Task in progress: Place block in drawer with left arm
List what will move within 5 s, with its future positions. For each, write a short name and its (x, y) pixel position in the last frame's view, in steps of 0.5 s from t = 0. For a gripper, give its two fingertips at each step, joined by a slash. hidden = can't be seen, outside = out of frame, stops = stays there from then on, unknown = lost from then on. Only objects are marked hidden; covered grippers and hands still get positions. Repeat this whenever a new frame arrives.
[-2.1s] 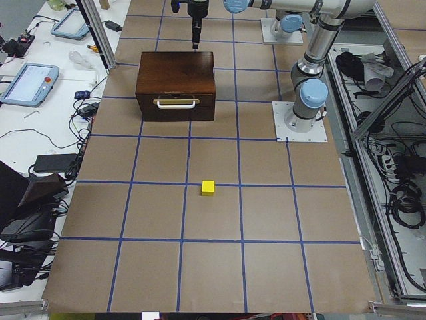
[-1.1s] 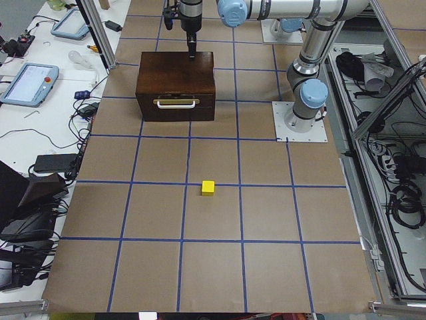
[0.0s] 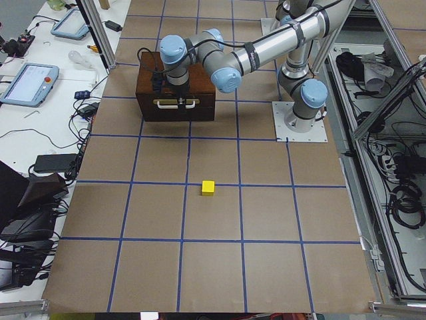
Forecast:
robot's left gripper: (183, 114)/(182, 96) (179, 121)/(178, 103) (177, 122)/(176, 104) (176, 123)/(175, 105) (176, 122)/(175, 105) (175, 123)/(175, 105) (175, 124)/(175, 106) (175, 125)/(175, 108) (175, 126)/(175, 108) (175, 127)/(175, 109) (176, 131)/(175, 113)

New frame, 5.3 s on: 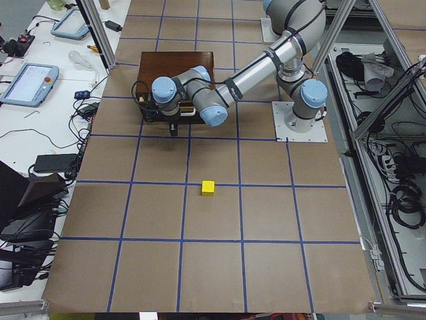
wooden drawer with white handle: (176, 95) (176, 99) (176, 104) (176, 108) (176, 112) stops
robot's left gripper: (176, 133)/(175, 115) (177, 140)/(175, 122) (178, 144)/(176, 126) (179, 151)/(176, 132) (179, 153)/(176, 134) (179, 153)/(176, 134) (178, 151)/(175, 132) (179, 142)/(176, 123) (184, 151)/(185, 131) (190, 168)/(199, 149) (195, 179)/(212, 165)

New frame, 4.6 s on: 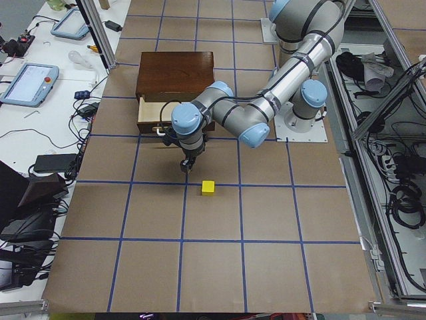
robot's left gripper: (191, 169)/(202, 151) (195, 180)/(213, 167) (196, 183)/(217, 178) (196, 181)/(217, 179) (199, 183)/(219, 182) (200, 187)/(220, 186) (199, 188)/(219, 188) (199, 190)/(219, 190) (199, 190)/(218, 190) (201, 191)/(217, 190) (202, 190)/(213, 190)

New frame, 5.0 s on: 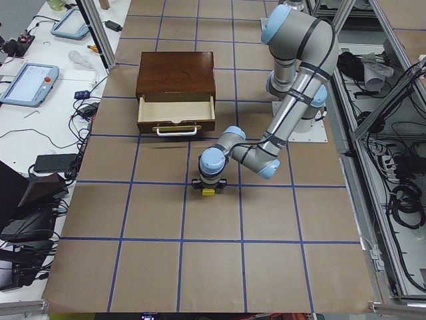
yellow block: (208, 188) (206, 187) (204, 187) (192, 162) (181, 134) (173, 109) (174, 110) (176, 111) (176, 112) stops
robot's left gripper: (202, 190)/(213, 190) (202, 190)/(213, 190) (198, 188)/(210, 188) (187, 165)/(200, 165) (171, 128)/(184, 128) (167, 109)/(179, 109) (170, 110)/(182, 110) (171, 113)/(183, 113) (174, 114)/(185, 114) (173, 115)/(185, 115) (168, 114)/(187, 114)

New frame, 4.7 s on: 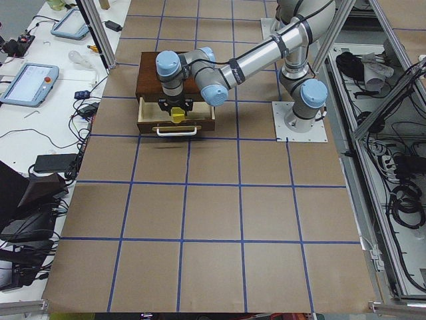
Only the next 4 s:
robot's left gripper: (172, 115)/(185, 115) (166, 111)/(186, 111) (168, 91)/(188, 89) (177, 70)/(195, 63) (184, 64)/(198, 54) (189, 58)/(197, 46) (195, 52)/(195, 39) stops

